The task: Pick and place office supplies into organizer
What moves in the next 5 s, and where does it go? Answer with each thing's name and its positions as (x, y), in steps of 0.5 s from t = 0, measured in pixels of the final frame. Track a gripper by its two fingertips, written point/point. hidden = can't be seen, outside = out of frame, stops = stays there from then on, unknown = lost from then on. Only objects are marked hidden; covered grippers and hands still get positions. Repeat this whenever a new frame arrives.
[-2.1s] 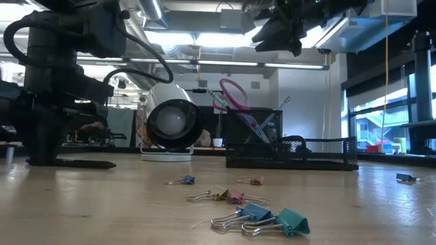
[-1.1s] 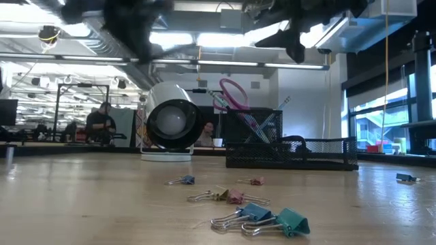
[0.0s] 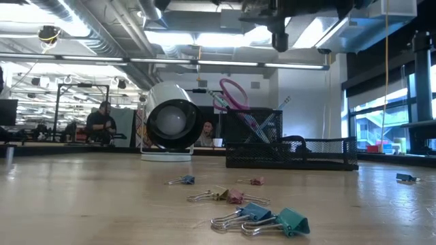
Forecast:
black pen: (215, 1) (221, 1) (228, 2) (232, 4) (235, 7) (239, 34) (248, 63) (251, 76) (246, 94) (247, 116) (252, 128)
robot's left gripper: outside/(219, 3) (224, 1)/(221, 5) outside/(224, 2) outside/(224, 1) outside/(223, 3) outside outside outside (184, 18)/(182, 13) (183, 24)/(182, 18) (183, 26)/(182, 21)
robot's right gripper: outside/(237, 18) outside/(226, 15) outside/(224, 10) outside/(224, 2) outside/(224, 1) (228, 31)/(229, 34) (237, 56)/(237, 58) (242, 72)/(242, 74) (237, 87)/(237, 88) (236, 111)/(237, 112) (237, 112)/(238, 113)

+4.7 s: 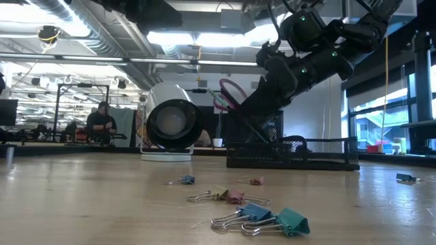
black pen: (250, 125) (254, 130) (255, 132) stops
robot's left gripper: (183, 25)/(182, 19) (183, 26)/(182, 21) (183, 26)/(182, 21) (177, 15)/(174, 15) (133, 10)/(125, 8) outside outside outside outside outside outside
robot's right gripper: (237, 112)/(237, 113) (237, 111)/(238, 113) (243, 79)/(244, 84) (257, 30)/(257, 41) (258, 37)/(259, 47) (258, 36)/(259, 46) (258, 37)/(259, 46) (258, 37)/(259, 46) (258, 37)/(259, 47) (245, 28)/(246, 44) (241, 36)/(244, 54)

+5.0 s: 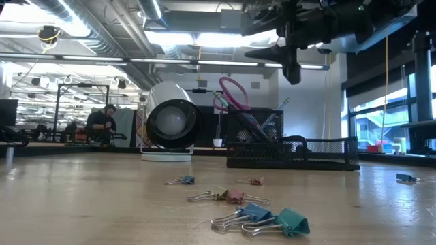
robot's right gripper: (241, 36)/(244, 54) (241, 36)/(244, 54) (241, 36)/(244, 54) (241, 37)/(244, 55) (241, 37)/(244, 56) (243, 32)/(246, 52) (243, 32)/(246, 52) (243, 32)/(246, 52) (244, 31)/(247, 51) (244, 29)/(247, 49) (246, 23)/(249, 46)

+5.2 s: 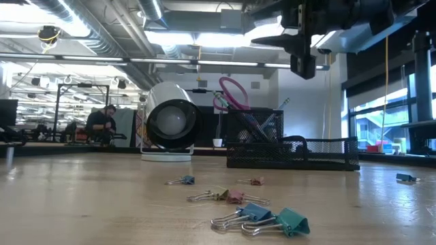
teal sticky note pad: hidden (98, 180) (168, 178) (207, 173) (213, 172) (213, 172) (213, 172) (213, 172) (213, 172) (216, 172) (226, 173)
small blue binder clip: (183, 180) (183, 180) (221, 181) (238, 180) stops
robot's left gripper: outside (10, 204)/(10, 204) (161, 180)/(161, 180) (216, 159)/(216, 159) (218, 143)/(218, 143) (186, 129)/(186, 129) (190, 140)/(190, 139) (185, 143)/(185, 140) (184, 162)/(185, 160) (186, 171)/(188, 169) (186, 182)/(189, 180)
robot's right gripper: (250, 16)/(252, 40) outside/(261, 25) (296, 30)/(298, 59) (311, 46)/(307, 71) (271, 106)/(271, 123) (255, 115)/(251, 125) (258, 119)/(252, 126) (261, 125)/(254, 130) (266, 133)/(254, 130) (266, 133)/(254, 129) (277, 140)/(261, 133)

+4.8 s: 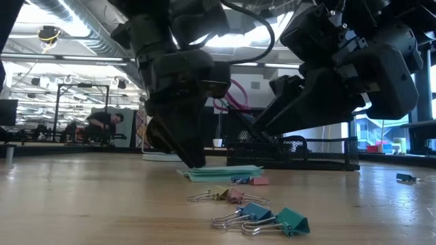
teal sticky note pad: (221, 173) (233, 173) (233, 166) (233, 158) (234, 153) (239, 153) (240, 151) (242, 153) (241, 159) stops
robot's left gripper: (185, 182)/(187, 181) (199, 179)/(203, 176) (212, 174)/(218, 170) (212, 174)/(217, 170) (210, 174)/(215, 169) (219, 169)/(223, 164) (221, 165)/(225, 160) (222, 164)/(225, 159) (215, 171)/(219, 167) stops
robot's right gripper: (266, 132)/(254, 129) (278, 146)/(262, 137) (262, 182)/(248, 166) (252, 176)/(240, 159) (240, 164)/(232, 147) (240, 165)/(231, 149) (239, 164)/(230, 148) (239, 164)/(231, 149) (239, 162)/(230, 147) (228, 152)/(221, 139) (226, 150)/(220, 137)

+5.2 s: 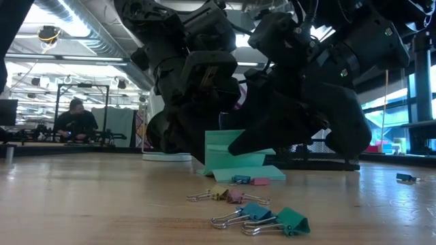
teal sticky note pad: (241, 157) (240, 157) (239, 157) (237, 155) (236, 147) (254, 97) (301, 65) (320, 105) (317, 125) (316, 135) (317, 141)
robot's left gripper: (213, 171)/(217, 167) (212, 172)/(215, 168) (211, 172)/(215, 168) (211, 171)/(213, 167) (197, 116)/(198, 111) (177, 49)/(177, 46) (167, 46)/(167, 43) (168, 47)/(169, 45) stops
robot's right gripper: (227, 151)/(221, 139) (228, 151)/(225, 145) (229, 152)/(227, 149) (229, 153)/(227, 149) (228, 149)/(227, 148) (227, 86)/(227, 86) (305, 50)/(305, 50) (314, 106)/(314, 106) (309, 120)/(309, 120) (307, 131)/(306, 131) (309, 137)/(308, 136)

